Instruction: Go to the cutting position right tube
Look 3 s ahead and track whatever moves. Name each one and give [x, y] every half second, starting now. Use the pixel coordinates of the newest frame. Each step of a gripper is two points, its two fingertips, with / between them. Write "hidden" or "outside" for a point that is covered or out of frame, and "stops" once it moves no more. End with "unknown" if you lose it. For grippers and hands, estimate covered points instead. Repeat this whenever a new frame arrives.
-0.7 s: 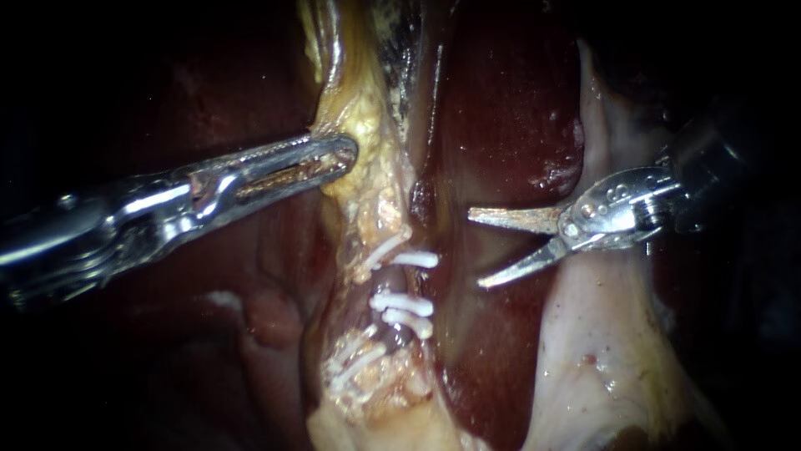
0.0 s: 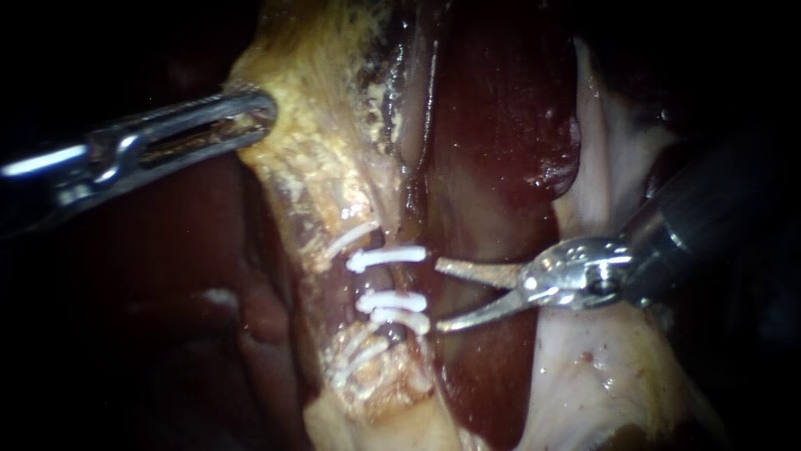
yellowish gallbladder: [335, 106] [323, 106] [311, 106] [304, 106] stops
left gripper: [277, 106]/[269, 109] [258, 110]/[250, 112] [239, 113]/[232, 115] [227, 114]/[220, 116] stops
right gripper: [436, 263]/[437, 327] [406, 269]/[405, 327] [377, 276]/[373, 328] [366, 277]/[367, 326] [369, 272]/[372, 321] [354, 271]/[339, 317] [353, 276]/[332, 323]

